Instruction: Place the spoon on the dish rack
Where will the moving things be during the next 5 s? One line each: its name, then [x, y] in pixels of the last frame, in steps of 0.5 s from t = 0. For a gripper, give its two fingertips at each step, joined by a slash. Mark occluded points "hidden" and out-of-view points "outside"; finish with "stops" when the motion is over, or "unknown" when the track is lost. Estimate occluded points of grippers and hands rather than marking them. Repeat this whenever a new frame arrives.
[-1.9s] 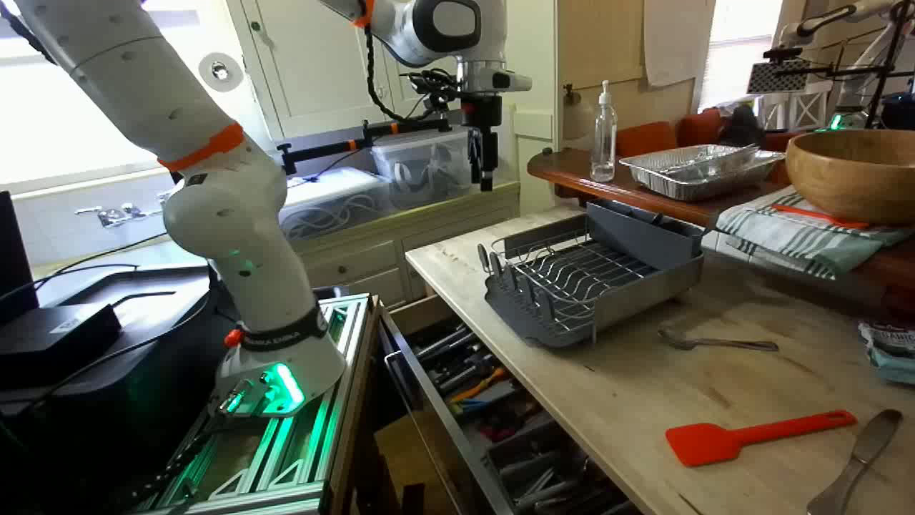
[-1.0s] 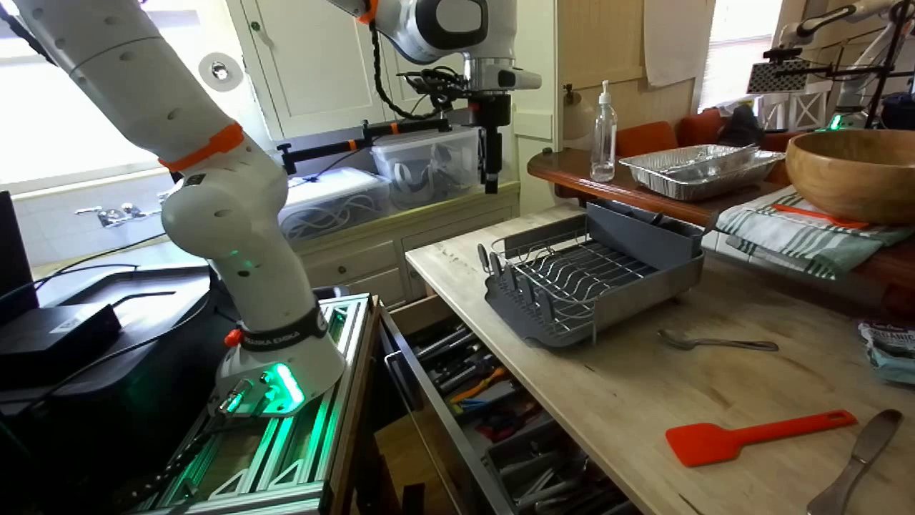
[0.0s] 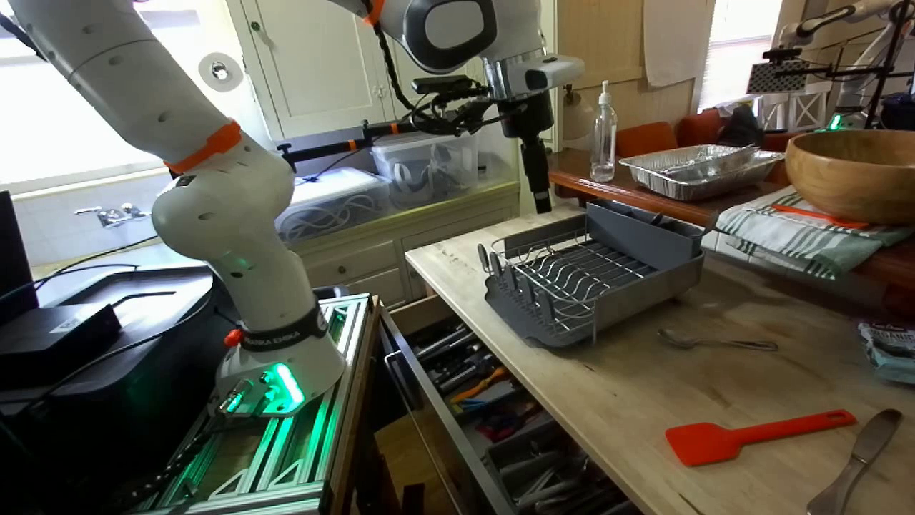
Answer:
gripper: [546, 212]/[540, 194] [547, 212]/[542, 193] [595, 229]/[594, 203] [637, 250]/[632, 221] [645, 251]/[639, 223] [674, 265]/[669, 232] [716, 297]/[708, 263] [723, 317]/[712, 284] [725, 316]/[714, 283] [707, 320]/[688, 288] [709, 336]/[693, 302]

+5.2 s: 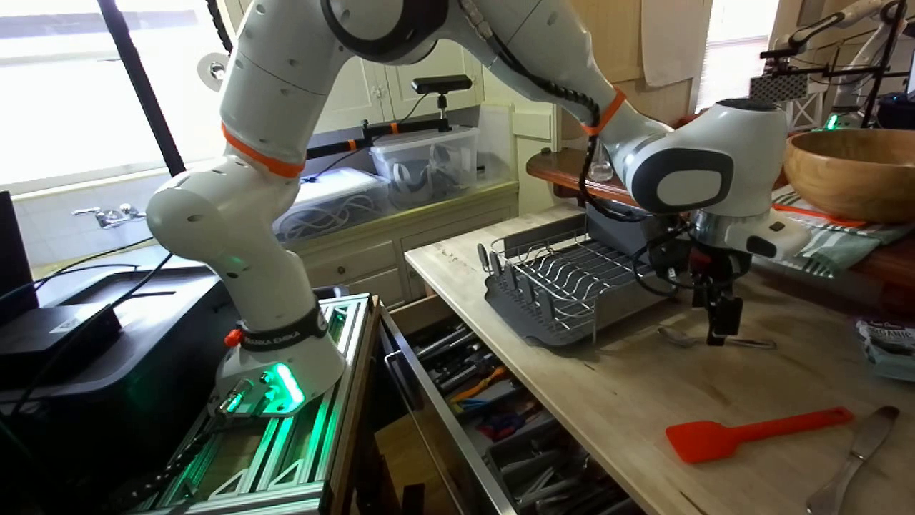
metal fork: [718, 340] [718, 340] [718, 340] [718, 340] [718, 340] [715, 340] [712, 343] [720, 341] [721, 314] [718, 265] [719, 221]
gripper: [714, 344]/[698, 309] [727, 353]/[710, 317] [732, 351]/[716, 317] [723, 353]/[714, 333] [727, 359]/[712, 328] [725, 350]/[721, 340] [717, 349]/[714, 345] [738, 354]/[734, 350] [737, 320]/[731, 318] [729, 267]/[722, 268] [739, 215]/[731, 219]

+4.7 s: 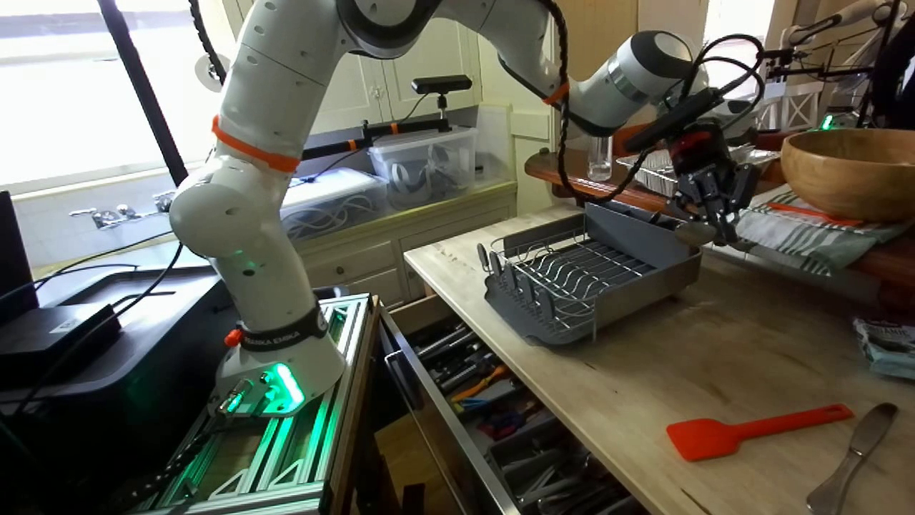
metal fork: [719, 239] [719, 206] [709, 190] [694, 178] [685, 173] [677, 172] [671, 176] [670, 186] [669, 193] [667, 195] [663, 199]
gripper: [734, 242]/[726, 245] [736, 199]/[728, 203] [718, 184]/[711, 188] [703, 174]/[697, 177] [689, 169]/[684, 172] [682, 173]/[678, 176] [669, 175]/[664, 177] [667, 188]/[663, 190] [667, 196]/[664, 198] [662, 193]/[658, 195] [658, 196]/[655, 198]

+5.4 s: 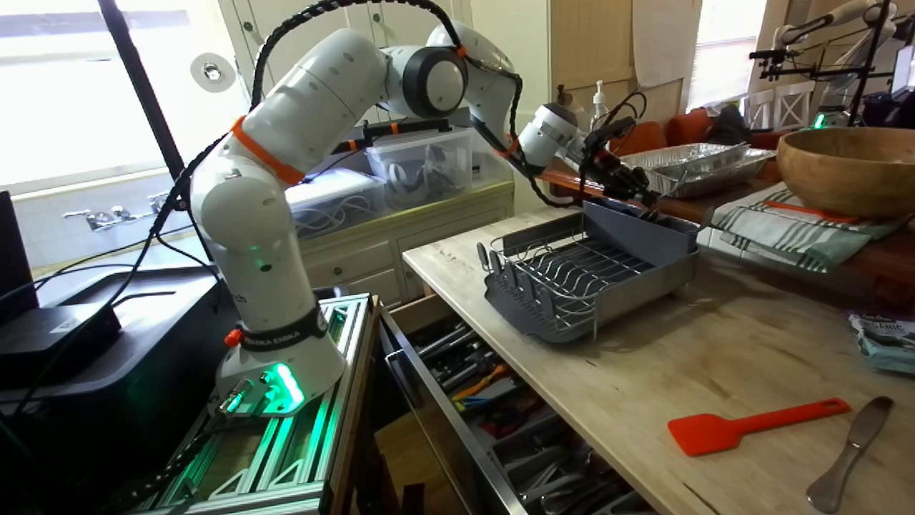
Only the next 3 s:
metal fork: [661, 202] [655, 208] [651, 214] stops
gripper: [656, 201]/[653, 202] [651, 203]/[648, 205] [653, 199]/[643, 206] [656, 180]/[628, 197] [655, 163]/[618, 182] [661, 156]/[615, 171] [665, 185]/[618, 188]

